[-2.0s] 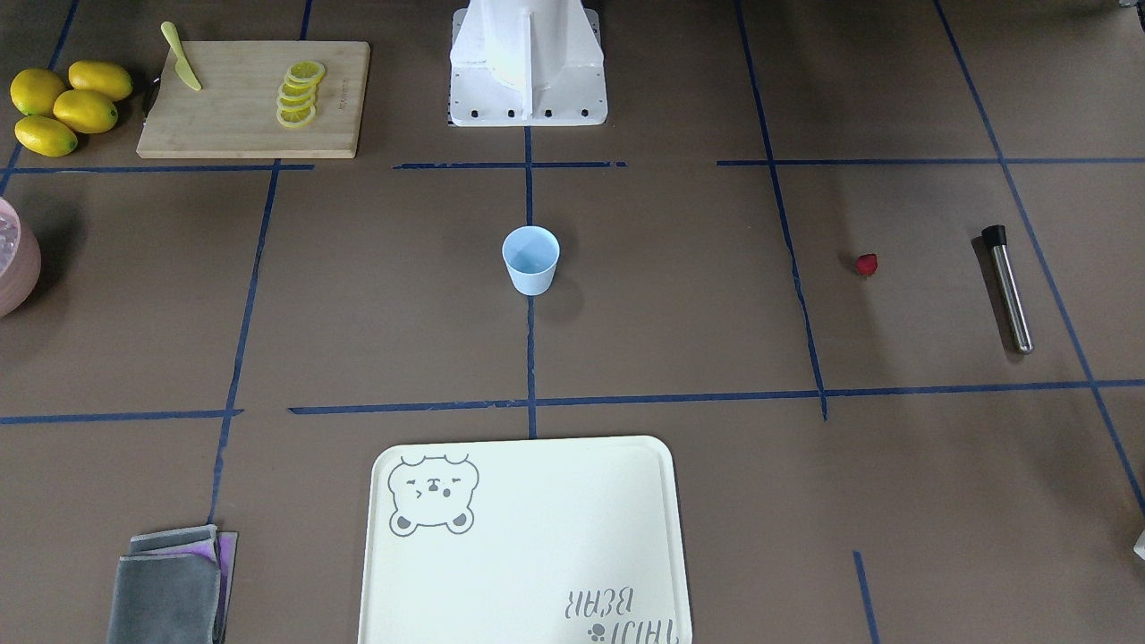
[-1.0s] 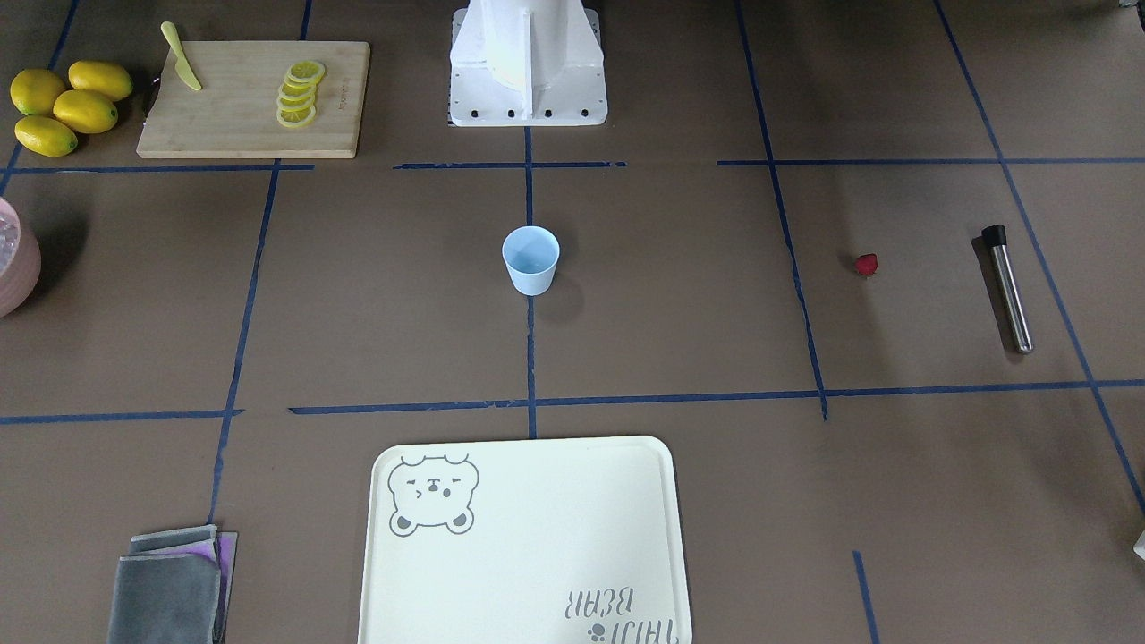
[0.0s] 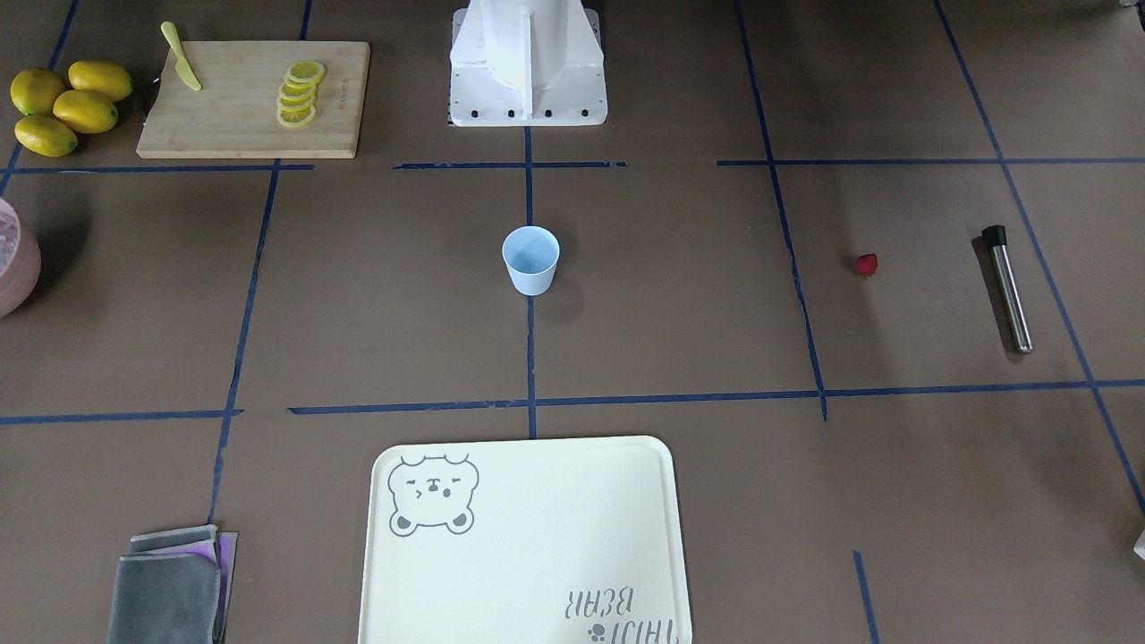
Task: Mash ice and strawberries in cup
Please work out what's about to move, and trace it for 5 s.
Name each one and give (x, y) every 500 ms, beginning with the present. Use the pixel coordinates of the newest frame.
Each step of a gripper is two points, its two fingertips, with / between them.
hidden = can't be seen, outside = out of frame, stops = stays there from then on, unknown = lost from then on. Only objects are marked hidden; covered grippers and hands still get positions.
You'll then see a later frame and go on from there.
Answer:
robot's right gripper: outside outside outside outside outside outside outside outside outside (236, 270)/(212, 274) (465, 248)/(443, 251)

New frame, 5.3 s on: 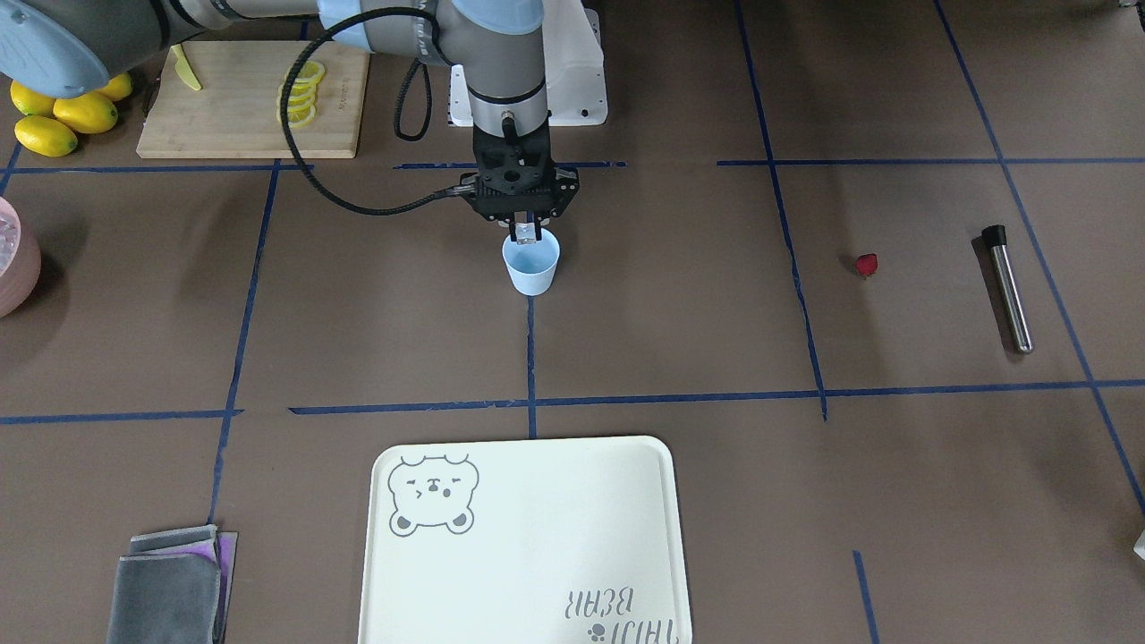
clear ice cube: (524, 233) (527, 245) (529, 257) (531, 267) stops
robot's right gripper: (537, 242)/(517, 243) (543, 239)/(523, 240) (562, 231)/(497, 234) (471, 235)/(401, 245) (251, 228)/(172, 251) (28, 212)/outside outside outside outside outside outside

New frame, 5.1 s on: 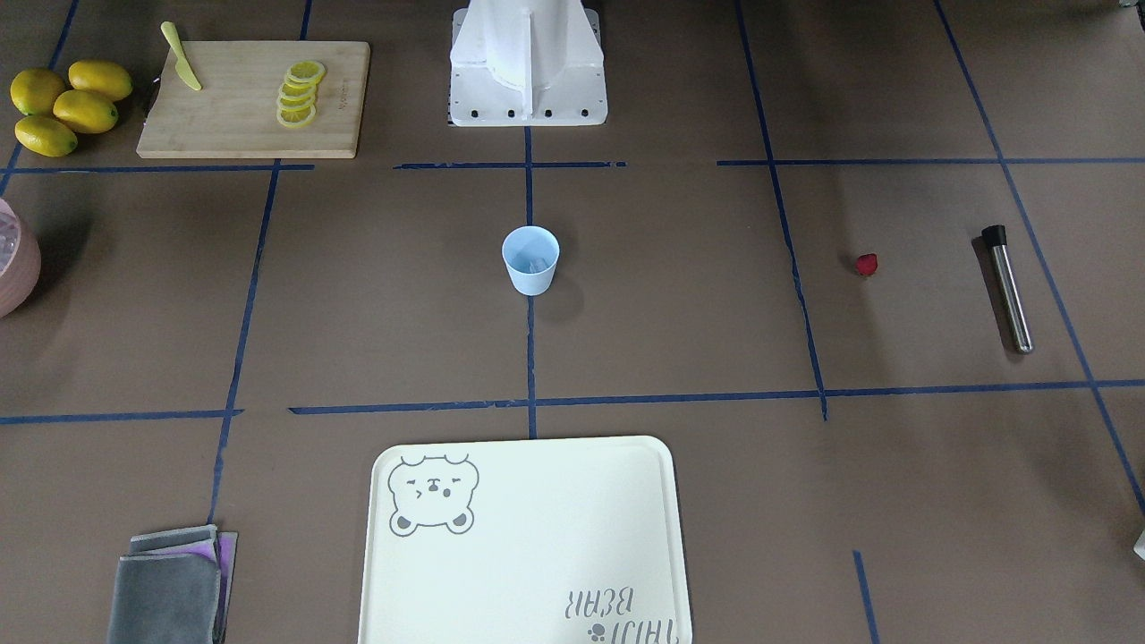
robot's right gripper: outside outside outside outside (95, 273)/(75, 278) (346, 255)/(327, 258) (520, 228)/(503, 229) (553, 246)/(537, 246) (553, 252)/(521, 253) (569, 247)/(502, 251) (459, 264)/(387, 277)

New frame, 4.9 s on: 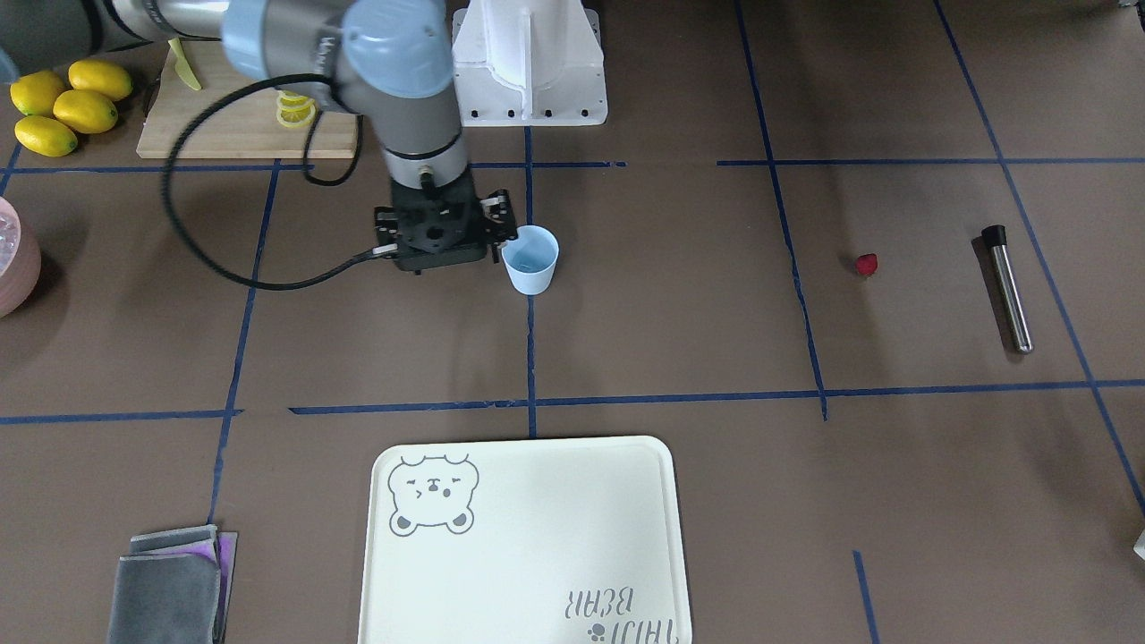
robot's right gripper: (492, 263)/(421, 274) (248, 266)/(168, 290) (23, 235)/outside outside outside outside outside outside outside outside outside

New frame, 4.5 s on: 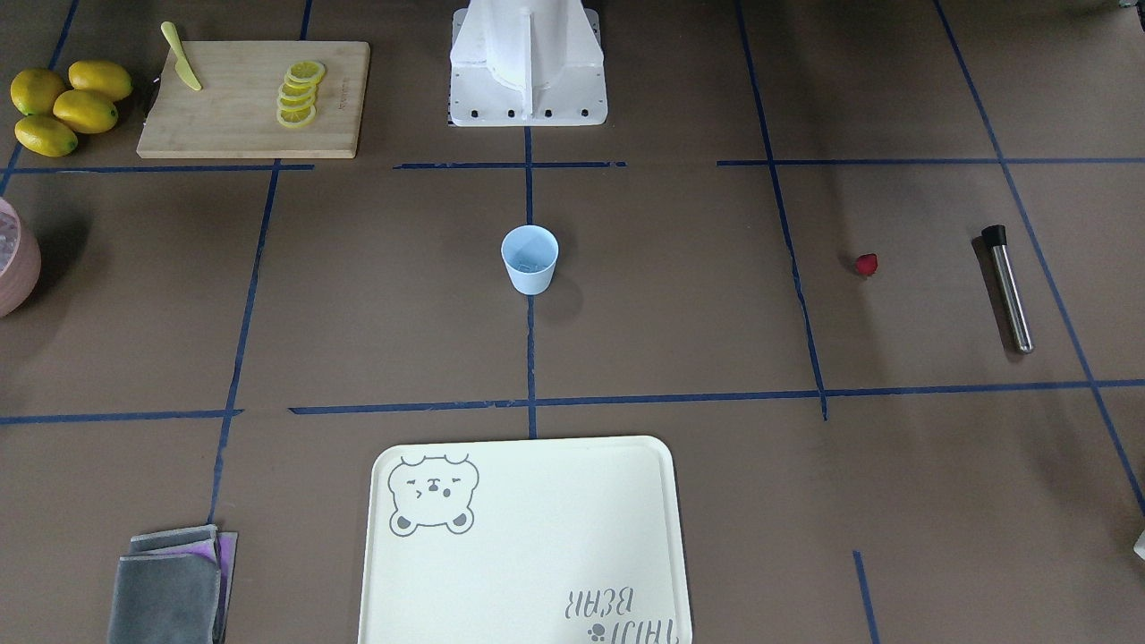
clear ice cube: hidden hidden hidden hidden hidden hidden (351, 261) (499, 247) (530, 237) (530, 254) (530, 263)
robot's right gripper: outside outside outside outside outside (120, 277)/(100, 283) (370, 260)/(352, 263) (522, 252)/(506, 253) (538, 242)/(523, 242) (551, 242)/(510, 242) (544, 261)/(473, 262)

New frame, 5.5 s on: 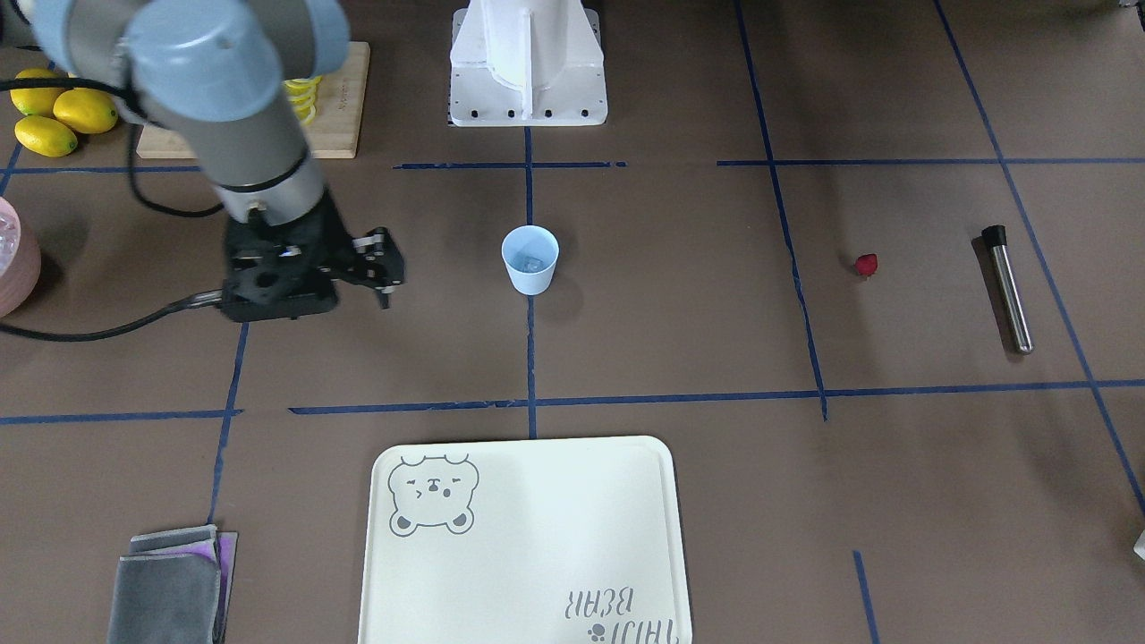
red strawberry: (866, 265) (866, 265) (866, 265) (866, 265) (866, 265) (866, 265) (866, 265) (866, 265) (859, 260) (843, 247) (827, 234)
robot's left gripper: outside outside outside outside (1123, 281)/(1054, 266) (1015, 280)/(953, 274) (939, 276)/(882, 271) (905, 269)/(849, 264) (880, 268)/(849, 264) (871, 264)/(852, 261) (839, 238)/(819, 236)
robot's right gripper: (379, 307)/(296, 316) (98, 301)/(7, 326) outside outside stops

